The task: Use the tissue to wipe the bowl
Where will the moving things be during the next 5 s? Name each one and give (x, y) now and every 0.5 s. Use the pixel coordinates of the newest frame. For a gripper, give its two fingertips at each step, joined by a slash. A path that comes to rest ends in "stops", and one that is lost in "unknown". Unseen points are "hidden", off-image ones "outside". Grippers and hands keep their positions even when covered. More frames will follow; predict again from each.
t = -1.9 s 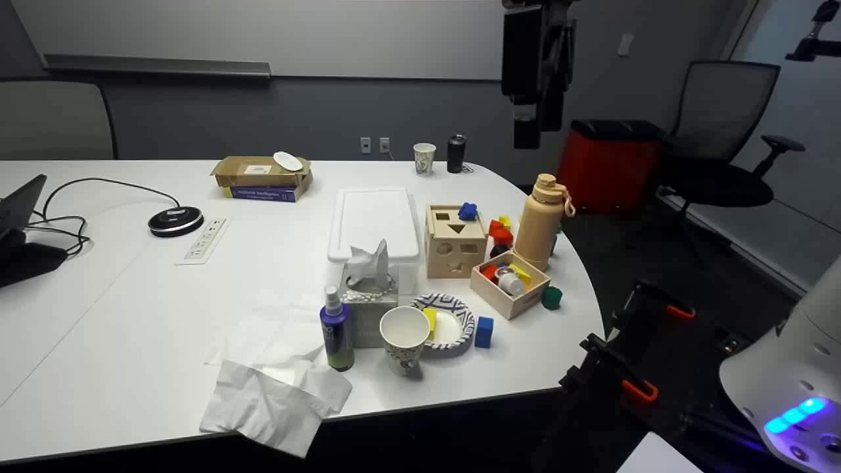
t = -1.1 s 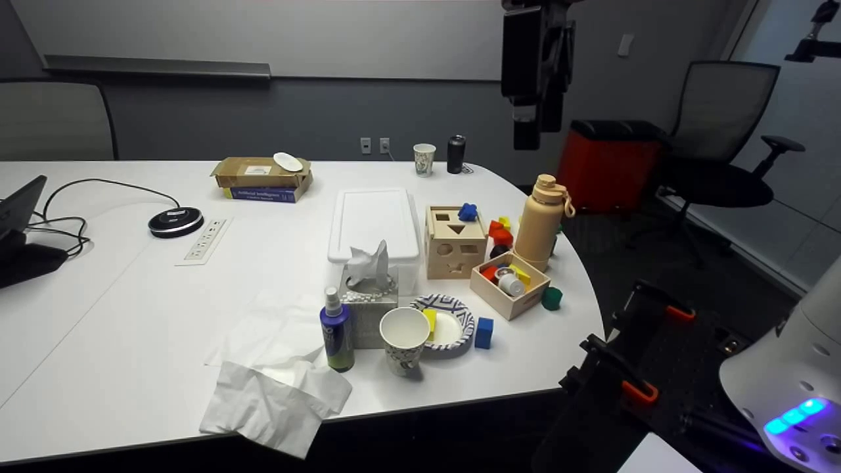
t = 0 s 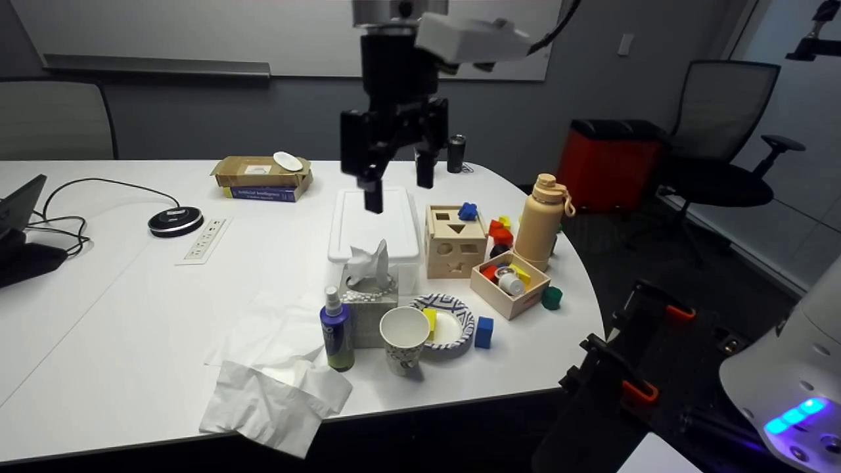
crumpled white tissue: (302, 380) (302, 380) (302, 380) (302, 380) (302, 380) (302, 380) (300, 381) (296, 386) (291, 390) (281, 383) (276, 345)
gripper: (424, 185)/(379, 207) (326, 255)/(268, 290) (293, 321)/(237, 370) (294, 344)/(245, 389) (299, 357)/(251, 401) (333, 365)/(293, 407) (344, 365)/(307, 404) (335, 379)/(313, 403) (317, 396)/(317, 397) (297, 379)/(296, 380) (282, 339)/(281, 339)

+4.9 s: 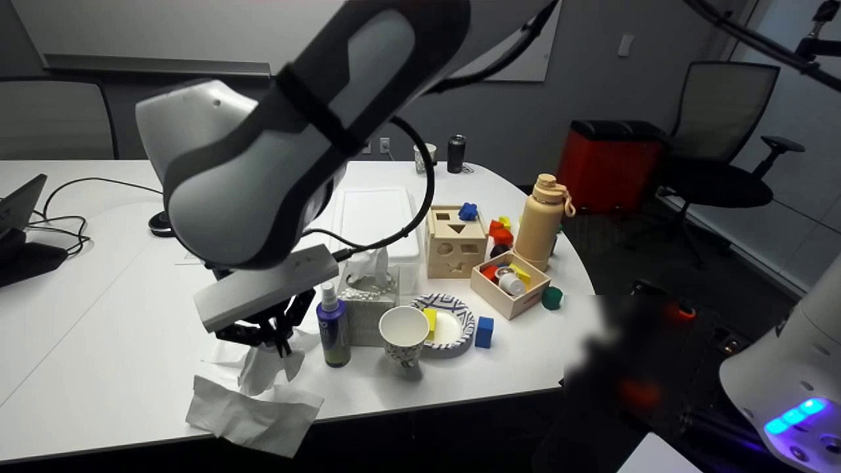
crumpled white tissue: (273, 360) (282, 305) (378, 274) (462, 268) (487, 265) (460, 258) (442, 271) (444, 293) (448, 308) (446, 318) (439, 316)
gripper: (284, 350)/(283, 351) (298, 291)/(297, 291) (393, 254)/(392, 254) (497, 263)/(496, 263) (510, 257)/(510, 257) (477, 251)/(476, 251) (458, 264)/(458, 264) (453, 299)/(453, 299) (459, 313)/(458, 313) (444, 318)/(443, 318) (425, 324)/(425, 324)

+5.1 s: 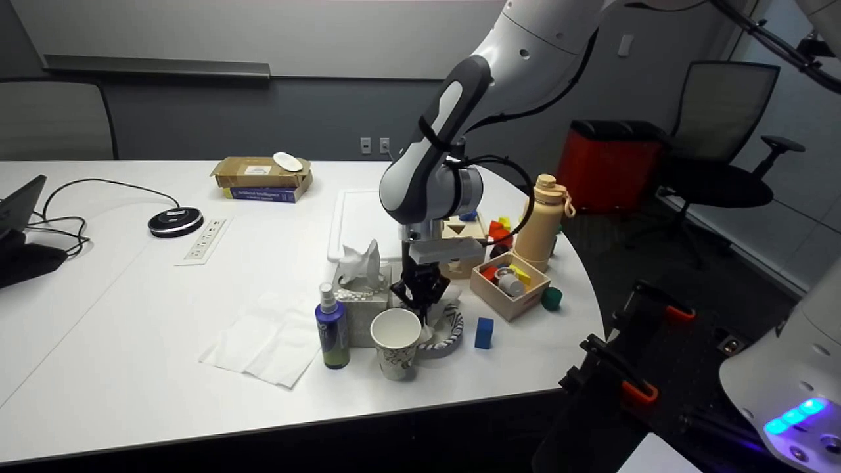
crumpled white tissue: (438, 315) (435, 317) (436, 322) (437, 327) (440, 327) (438, 329) (434, 331) (433, 331) (433, 331) (432, 331) (430, 295)
gripper: (423, 323)/(423, 323) (425, 321)/(424, 321) (428, 326)/(428, 327) (437, 340)/(437, 340) (433, 339)/(432, 340) (426, 335)/(426, 335) (437, 333)/(437, 333) (431, 338)/(431, 338) (422, 327)/(422, 327) (432, 322)/(432, 323) (443, 308)/(443, 308)

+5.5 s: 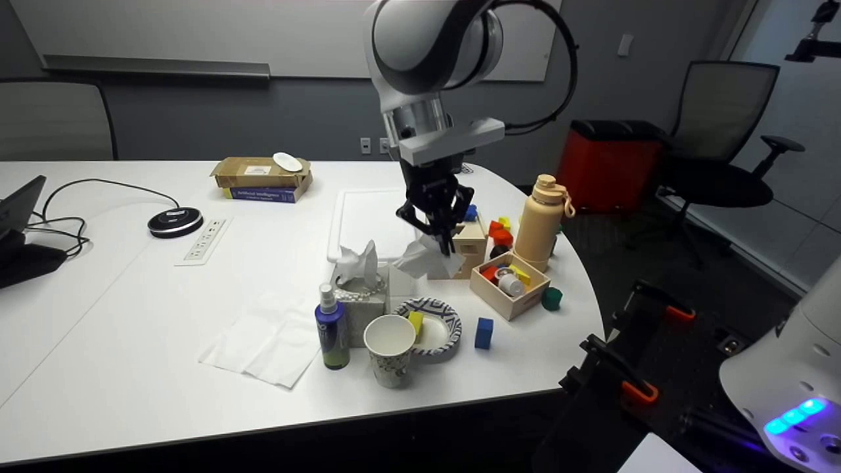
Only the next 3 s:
crumpled white tissue: (428, 259) (370, 255) (311, 251) (259, 253) (241, 276) (248, 309) (268, 359)
gripper: (448, 254)/(447, 254) (394, 200)/(393, 200) (315, 215)/(314, 215) (263, 251)/(262, 251) (242, 277)/(241, 278) (242, 286)/(230, 289) (257, 272)/(211, 282)

